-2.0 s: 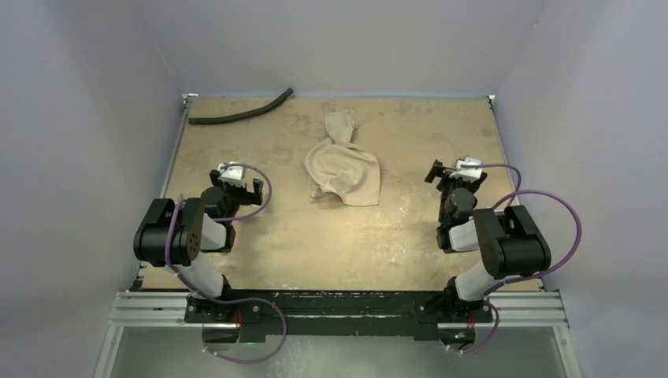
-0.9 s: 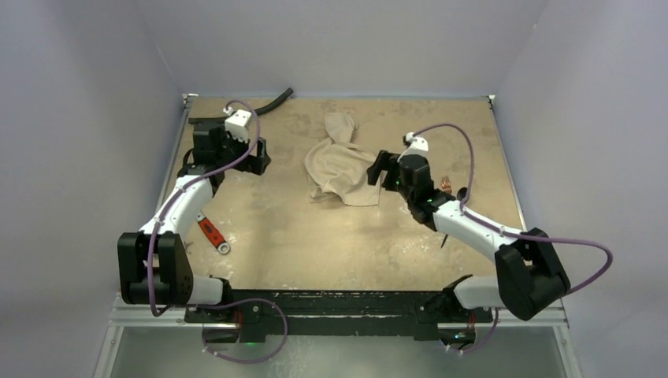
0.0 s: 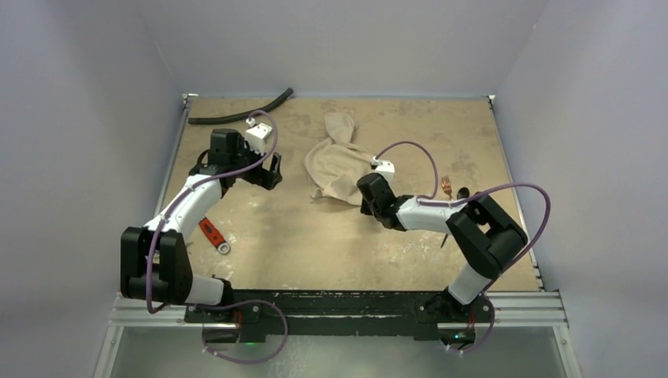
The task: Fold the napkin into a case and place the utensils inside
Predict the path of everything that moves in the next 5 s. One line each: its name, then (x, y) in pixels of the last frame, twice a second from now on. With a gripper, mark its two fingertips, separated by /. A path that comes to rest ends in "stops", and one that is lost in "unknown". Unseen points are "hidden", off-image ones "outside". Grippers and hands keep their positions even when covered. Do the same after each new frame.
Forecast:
beige cloth napkin: (341, 166) (338, 161) (345, 160) (348, 160) (350, 160) (349, 169) (348, 185) (347, 201) (345, 204) (341, 197) (340, 195)
robot's left gripper: (257, 166)/(282, 178) (293, 176)/(312, 197) (313, 186)/(328, 210) (314, 172)/(328, 196) (308, 170)/(322, 188) (311, 181)/(312, 181) (258, 82)/(260, 83) (247, 119)/(248, 120) (259, 130)/(260, 131) (265, 114)/(271, 125) (240, 101)/(261, 124)
robot's right gripper: (367, 202)/(367, 202) (369, 162)/(369, 162) (406, 154)/(406, 154) (411, 152)/(411, 152) (413, 142)/(413, 142) (415, 127)/(415, 127) (452, 86)/(452, 86) (462, 100)/(462, 100) (414, 127)/(414, 127) (394, 129)/(406, 131) (397, 121)/(426, 129)

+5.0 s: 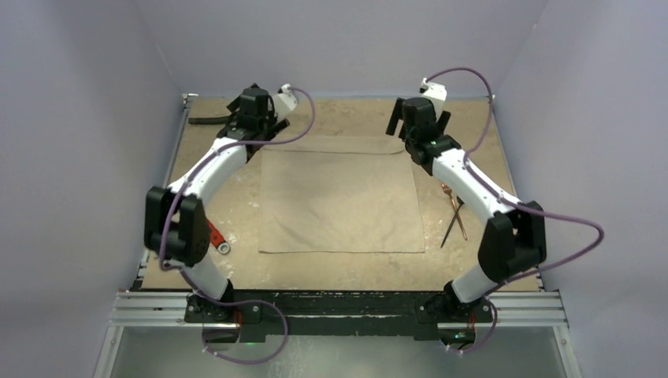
beige cloth napkin: (340, 195) (340, 195) (340, 195) (333, 189) (326, 187) (323, 192) (320, 196) (317, 198) (318, 191) (327, 140) (337, 142)
robot's left gripper: (241, 104)/(262, 128) (259, 207)/(265, 238) (266, 226)/(269, 254) (258, 225)/(258, 226) (241, 235)/(241, 237) (238, 229)/(242, 242) (237, 235)/(240, 246) (240, 246)/(241, 257) (244, 221)/(244, 223) (242, 110)/(243, 111) (233, 92)/(234, 93)
robot's right gripper: (397, 123)/(426, 131) (392, 204)/(420, 213) (392, 227)/(418, 240) (384, 218)/(409, 231) (369, 216)/(394, 227) (384, 234)/(411, 245) (385, 247)/(392, 249) (381, 235)/(381, 235) (384, 215)/(384, 215) (399, 99)/(399, 99) (408, 112)/(408, 112)

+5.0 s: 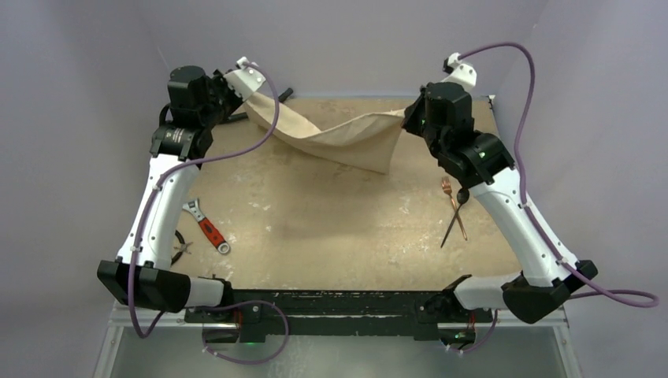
beige cloth napkin: (336, 140) (336, 128) (334, 110) (324, 161) (321, 203) (320, 207) (320, 199) (319, 196) (318, 194) stops
robot's left gripper: (232, 86)/(233, 88) (240, 90)/(241, 91) (239, 49)/(241, 50) (237, 163)/(238, 164) (237, 238)/(237, 239) (241, 221)/(242, 222) (242, 190)/(243, 191) (242, 184)/(242, 185) (240, 174)/(241, 175) (238, 168)/(240, 170) (238, 161)/(240, 163)
robot's right gripper: (409, 108)/(409, 108) (407, 90)/(407, 90) (419, 43)/(419, 43) (406, 171)/(406, 171) (406, 217)/(406, 217) (393, 204)/(393, 204) (393, 173)/(393, 173) (391, 161)/(391, 161) (388, 158)/(388, 158) (384, 159)/(384, 159) (385, 151)/(385, 151)

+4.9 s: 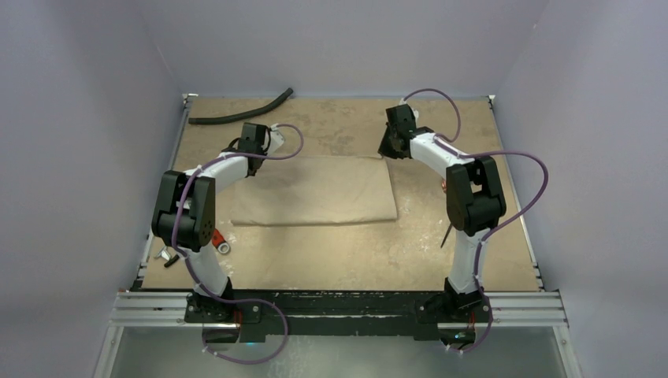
robot's left gripper: (237, 160)/(239, 162) (240, 158)/(243, 161) (249, 148)/(254, 152) (255, 157)/(259, 161) (232, 163)/(240, 168) (239, 162)/(248, 164) (245, 166)/(250, 167) stops
robot's right gripper: (384, 153)/(384, 153) (388, 151)/(391, 152) (390, 137)/(405, 143) (368, 156)/(368, 156) (381, 154)/(382, 154) (379, 141)/(387, 143) (381, 140)/(390, 143) (377, 144)/(397, 148) (380, 142)/(391, 144) (379, 144)/(388, 145) (383, 148)/(384, 148)

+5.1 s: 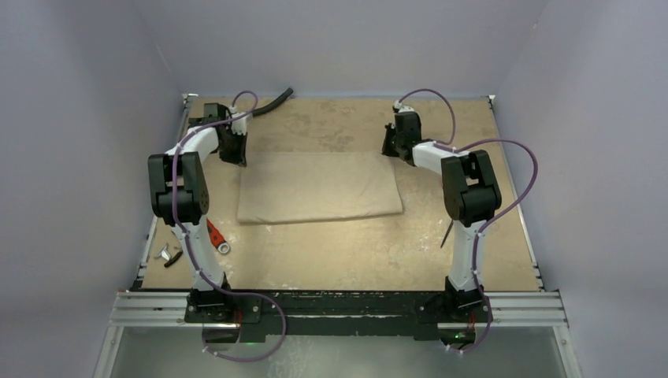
robot's left gripper: (245, 164)/(246, 165) (247, 159)/(248, 159) (247, 150)/(248, 150) (248, 148)/(249, 148) (249, 148)/(250, 148) (249, 148)/(250, 149) (249, 148)/(250, 149) (249, 148)/(250, 148) (251, 143)/(252, 143) (244, 141)/(257, 143) (257, 137)/(279, 145)
robot's right gripper: (383, 149)/(383, 149) (389, 141)/(389, 141) (394, 144)/(394, 144) (385, 150)/(398, 152) (384, 148)/(392, 148) (384, 150)/(389, 150) (388, 147)/(388, 147) (393, 144)/(393, 144) (395, 153)/(395, 153) (391, 146)/(404, 148) (356, 153)/(356, 153)

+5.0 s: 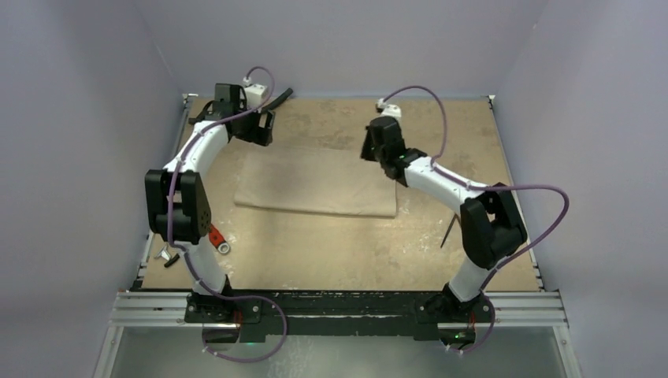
robot's left gripper: (251, 133)/(273, 141) (289, 204)/(298, 212) (286, 201)/(294, 210) (286, 197)/(293, 206) (284, 193)/(291, 201) (284, 193)/(290, 201) (279, 193)/(290, 206) (282, 195)/(289, 201) (255, 196)/(258, 198) (239, 193)/(242, 194) (231, 184)/(235, 186)
robot's right gripper: (365, 147)/(365, 147) (349, 200)/(349, 200) (346, 198)/(346, 198) (322, 210)/(322, 210) (350, 210)/(350, 210) (385, 219)/(385, 219) (360, 193)/(360, 193) (352, 206)/(352, 206) (363, 206)/(363, 206) (373, 204)/(373, 204) (375, 201)/(380, 203)

